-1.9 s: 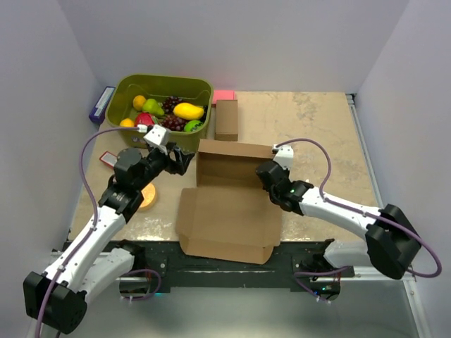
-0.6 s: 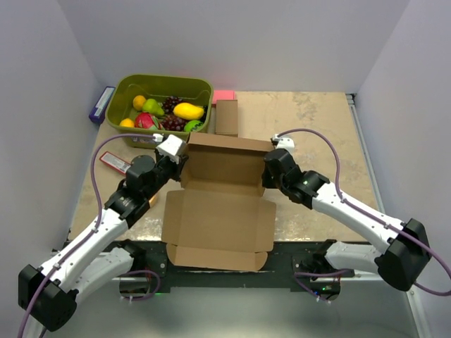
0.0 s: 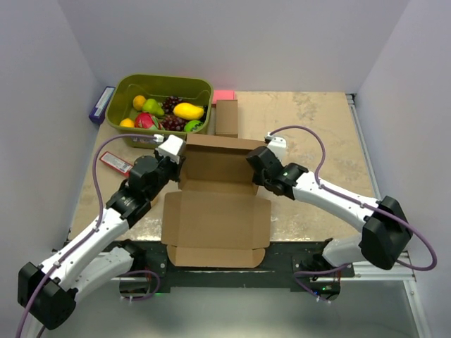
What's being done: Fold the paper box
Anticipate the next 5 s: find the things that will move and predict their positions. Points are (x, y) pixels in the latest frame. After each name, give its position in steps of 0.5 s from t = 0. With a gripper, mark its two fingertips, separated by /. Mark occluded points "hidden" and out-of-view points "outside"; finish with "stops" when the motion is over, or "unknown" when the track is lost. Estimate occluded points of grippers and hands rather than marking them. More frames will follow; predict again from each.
large brown cardboard box with lid: (218, 201) (226, 204) (233, 216) (234, 221) (244, 226) (241, 216) (226, 202) (221, 196) (221, 195) (222, 192) (224, 186)
robot's left gripper: (184, 156)/(185, 157) (182, 154)/(199, 165) (204, 149)/(216, 167) (210, 153)/(221, 171) (219, 164)/(219, 164) (209, 165)/(209, 165) (181, 148)/(181, 148) (173, 146)/(173, 146) (173, 146)/(173, 146) (175, 146)/(175, 146) (173, 132)/(196, 144)
robot's right gripper: (260, 174)/(261, 174) (265, 174)/(265, 174) (262, 178)/(262, 178) (259, 179)/(259, 179) (255, 182)/(264, 179) (257, 162)/(283, 159) (278, 153)/(306, 156) (279, 192)/(302, 200) (273, 205)/(291, 214) (272, 206)/(274, 207) (277, 165)/(277, 165)

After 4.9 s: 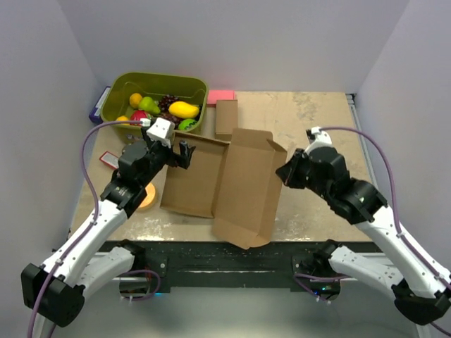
large brown cardboard box with lid: (224, 184) (224, 194) (224, 197) (228, 189) (232, 181) (234, 175) (233, 172) (235, 168) (240, 159) (250, 145) (250, 145)
robot's left gripper: (171, 135)/(194, 145) (204, 112)/(218, 139) (224, 125)/(229, 149) (228, 151)/(228, 151) (215, 145)/(215, 145) (203, 136)/(203, 136) (199, 134)/(199, 134) (203, 135)/(203, 135) (196, 130)/(204, 137) (148, 145)/(173, 146) (139, 182)/(162, 178)
robot's right gripper: (278, 170)/(278, 170) (268, 159)/(268, 159) (261, 157)/(261, 157) (260, 158)/(261, 157) (271, 147)/(299, 141) (278, 166)/(304, 166) (276, 170)/(298, 173) (272, 162)/(283, 161) (281, 162)/(281, 162) (290, 162)/(291, 162) (290, 162)/(291, 162)

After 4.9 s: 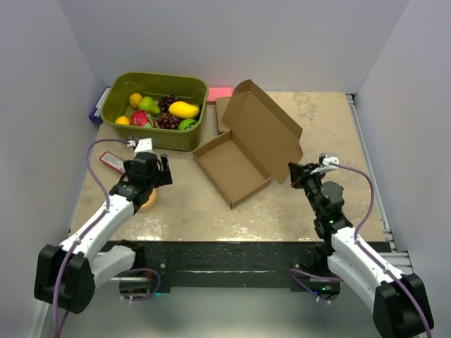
round orange sponge: (143, 196) (145, 197) (152, 196) (177, 183) (220, 170) (233, 178) (232, 183) stops
robot's left gripper: (142, 177)/(165, 173) (141, 189)/(161, 186) (152, 189)/(152, 189) (176, 183)/(176, 183) (239, 165)/(239, 165) (240, 180)/(240, 180) (231, 176)/(248, 187) (144, 165)/(169, 159) (116, 175)/(138, 164) (114, 174)/(135, 162) (121, 176)/(134, 169)

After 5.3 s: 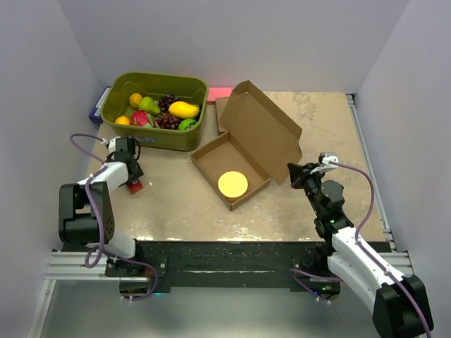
large brown cardboard box with lid: (249, 146) (249, 146) (249, 146) (249, 146) (249, 146) (249, 146) (249, 146) (249, 145) (247, 143) (248, 141) (252, 136)
round orange sponge: (232, 184) (232, 184) (232, 184) (232, 184) (232, 184) (232, 184) (232, 184) (233, 184) (237, 181) (245, 178) (245, 178)
slim red and white carton: (123, 173) (136, 151) (160, 143) (199, 150) (237, 157) (237, 158) (237, 160) (239, 159) (241, 156) stops
robot's left gripper: (122, 181)/(133, 175) (112, 171)/(124, 164) (181, 143)/(195, 143) (228, 157)/(240, 153) (239, 162)/(249, 155) (237, 164)/(247, 157) (235, 165)/(251, 154) (227, 151)/(247, 146) (190, 122)/(212, 126) (187, 132)/(209, 139) (190, 131)/(212, 140)
robot's right gripper: (289, 163)/(289, 163) (289, 163)/(289, 163) (289, 163)/(289, 163) (289, 163)/(289, 163) (289, 163)/(289, 163) (289, 163)/(289, 163) (288, 163)/(289, 163) (288, 163)/(289, 163) (288, 150)/(288, 150) (285, 137)/(306, 137) (286, 102)/(307, 108)

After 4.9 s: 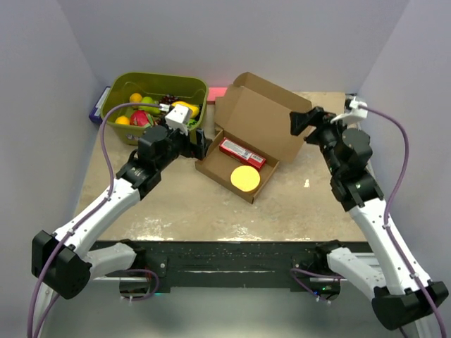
large brown cardboard box with lid: (252, 136) (252, 136) (252, 136) (251, 136) (258, 138) (262, 143) (249, 147) (249, 152) (247, 156) stops
round orange sponge: (245, 178) (245, 178) (245, 178) (246, 178) (259, 176) (269, 175) (247, 183) (240, 190) (241, 193) stops
slim red and white carton: (242, 154) (242, 154) (242, 154) (242, 154) (253, 152) (262, 152) (246, 158) (246, 164) (247, 167) stops
robot's left gripper: (189, 131)/(211, 139) (194, 134)/(214, 143) (197, 136)/(217, 146) (198, 136)/(217, 146) (197, 136)/(217, 146) (193, 131)/(213, 144) (181, 128)/(204, 138) (182, 123)/(203, 135) (202, 113)/(220, 126) (205, 102)/(223, 115) (209, 102)/(221, 113)
robot's right gripper: (291, 112)/(313, 117) (283, 111)/(307, 120) (289, 107)/(313, 112) (299, 109)/(309, 110) (307, 114)/(307, 114) (309, 119)/(309, 119) (291, 131)/(292, 131) (298, 141)/(299, 141) (294, 147)/(295, 147) (292, 150)/(292, 150) (291, 150)/(292, 150)

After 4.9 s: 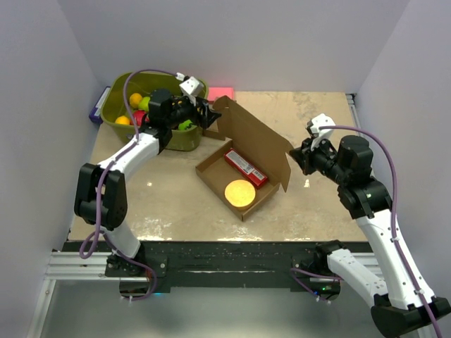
large brown cardboard box with lid: (246, 157) (246, 157) (248, 156) (245, 161) (245, 164) (244, 163) (244, 163) (242, 162) (239, 161) (238, 167) (234, 168)
round orange sponge: (240, 194) (240, 193) (244, 191) (250, 197) (252, 198) (251, 196) (251, 196) (249, 195) (247, 192) stops
slim red and white carton: (246, 168) (246, 167) (245, 164) (241, 171) (242, 172) (241, 170) (241, 170) (239, 169) (236, 168) (235, 168) (232, 169)
robot's left gripper: (209, 102)/(221, 113) (218, 105)/(220, 107) (224, 110)/(224, 110) (212, 120)/(212, 120) (208, 123)/(208, 123) (207, 123)/(207, 123) (207, 123)/(207, 123) (208, 123)/(208, 123) (205, 123)/(205, 123) (192, 124)/(212, 135) (173, 147)/(196, 154)
robot's right gripper: (291, 150)/(292, 150) (290, 151)/(291, 151) (297, 146)/(298, 146) (290, 137)/(299, 135) (280, 151)/(303, 146) (285, 154)/(298, 153) (285, 161)/(292, 161) (279, 158)/(281, 158) (273, 157)/(276, 157) (276, 163)/(278, 163) (273, 161)/(274, 161)

